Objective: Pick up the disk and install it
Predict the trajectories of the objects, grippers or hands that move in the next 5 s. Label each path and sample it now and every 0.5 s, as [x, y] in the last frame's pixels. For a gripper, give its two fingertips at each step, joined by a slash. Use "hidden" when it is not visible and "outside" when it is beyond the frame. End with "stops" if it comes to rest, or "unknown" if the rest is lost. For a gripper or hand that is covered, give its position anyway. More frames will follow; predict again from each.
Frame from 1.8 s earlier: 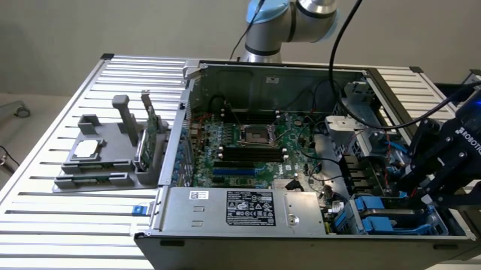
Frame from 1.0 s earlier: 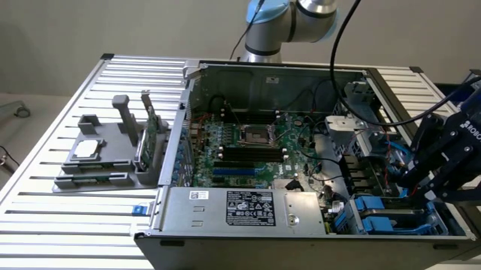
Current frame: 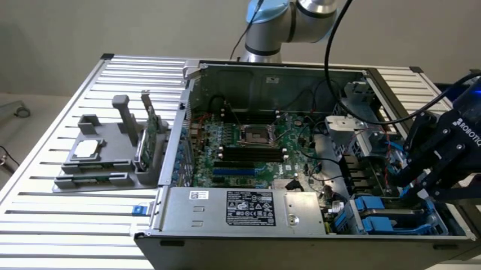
black cable connector with blue and red wires: [402, 194] [397, 191] [391, 188] [385, 184] [382, 180] [380, 178] [380, 178] [380, 178] [380, 177] [379, 175] [382, 174]
gripper: [407, 202]/[398, 185] [399, 202]/[391, 185] [392, 201]/[384, 185] [387, 194]/[380, 178] [385, 189]/[377, 174] [385, 189]/[377, 174] [385, 189]/[377, 174] [385, 189]/[377, 174] [385, 189]/[377, 174] [383, 186]/[376, 171] [386, 185]/[379, 170]

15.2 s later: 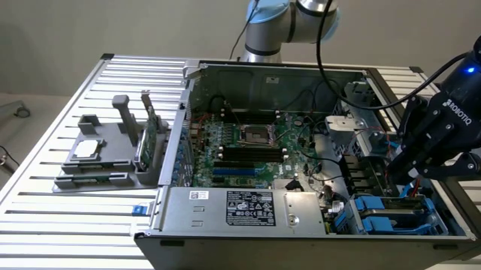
black cable connector with blue and red wires: [394, 175] [394, 176] [394, 177] [393, 177] [393, 177] [393, 177] [393, 178] [394, 180] [395, 183] [395, 187] [395, 190]
gripper: [399, 183]/[394, 173] [398, 184]/[393, 174] [398, 184]/[393, 174] [397, 184]/[392, 174] [397, 183]/[392, 173] [395, 180]/[393, 176] [395, 181]/[393, 177] [396, 184]/[394, 180] [397, 186]/[395, 182] [398, 190]/[396, 186] [397, 193]/[395, 189]

